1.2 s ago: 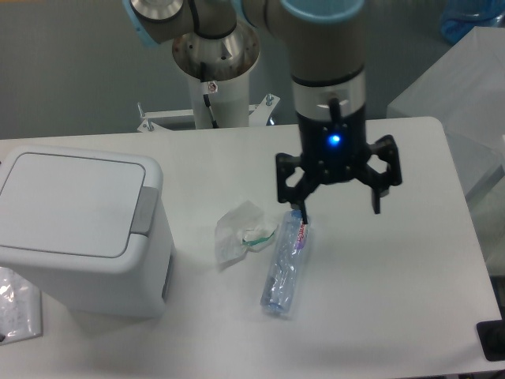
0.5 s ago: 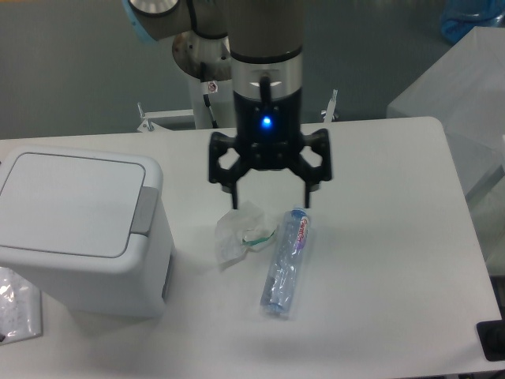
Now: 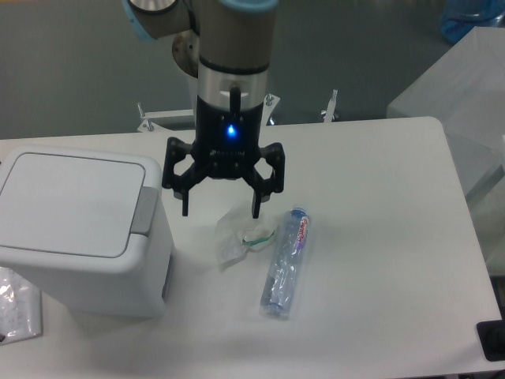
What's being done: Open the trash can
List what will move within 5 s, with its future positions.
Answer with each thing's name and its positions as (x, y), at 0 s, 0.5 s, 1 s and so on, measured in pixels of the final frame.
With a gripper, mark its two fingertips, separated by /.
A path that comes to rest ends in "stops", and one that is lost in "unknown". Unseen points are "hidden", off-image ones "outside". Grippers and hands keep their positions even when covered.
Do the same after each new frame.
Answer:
white trash can lid: (69, 205) (69, 205) (69, 205) (69, 205) (69, 205) (69, 205) (69, 205) (38, 189) (11, 178) stops
gripper: (247, 212)/(181, 210) (247, 218)/(184, 220) (220, 221)/(159, 221) (214, 222)/(153, 220) (212, 216)/(151, 215) (211, 217)/(151, 216) (212, 217)/(152, 215) (212, 217)/(153, 216) (216, 216)/(154, 215) (337, 190)/(276, 203) (444, 151)/(378, 155)

